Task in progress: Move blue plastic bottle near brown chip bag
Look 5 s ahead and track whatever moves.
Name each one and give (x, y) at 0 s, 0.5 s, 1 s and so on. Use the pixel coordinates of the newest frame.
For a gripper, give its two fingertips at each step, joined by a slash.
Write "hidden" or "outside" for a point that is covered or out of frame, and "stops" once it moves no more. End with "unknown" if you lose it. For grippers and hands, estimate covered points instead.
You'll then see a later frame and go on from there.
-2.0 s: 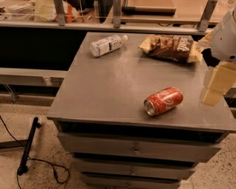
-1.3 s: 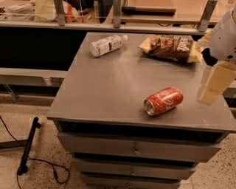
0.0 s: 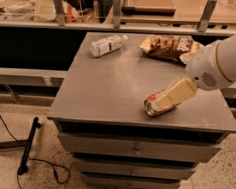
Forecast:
robot gripper with yellow fingers: (154, 107)/(181, 57) (147, 111)/(180, 66) (141, 115)/(180, 76) (133, 112)/(174, 75) (111, 104)/(153, 72) (90, 98)/(135, 69) (77, 94)/(125, 69) (64, 86)/(115, 66) (54, 75)/(107, 58) (50, 67)/(103, 52) (49, 65)/(101, 52)

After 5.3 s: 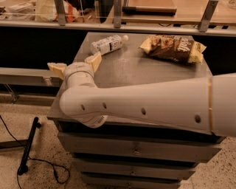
robot gripper with yellow fingers: (48, 64)/(100, 52) (57, 52)/(105, 48) (63, 41)/(109, 44) (65, 32)/(110, 40) (67, 30)/(110, 39) (69, 31)/(110, 40) (72, 33)/(112, 43) (76, 35)/(114, 44) (79, 37)/(117, 46) (89, 39)/(112, 46) (96, 40)/(109, 45)

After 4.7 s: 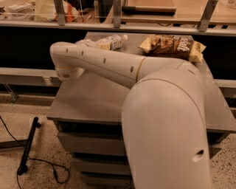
clear plastic bottle with blue and white label: (108, 45) (107, 43) (110, 41) (116, 39) (128, 40) (133, 44) (134, 46) (132, 47) (127, 49) (124, 49) (124, 49)
robot gripper with yellow fingers: (92, 40)/(110, 46) (97, 40)/(108, 45) (101, 39)/(111, 44) (104, 38)/(116, 43) (112, 39)/(125, 44) (118, 43)/(130, 48) (119, 47)/(131, 53) (110, 49)/(133, 55) (103, 51)/(134, 55) (96, 52)/(137, 56) (94, 54)/(140, 56)

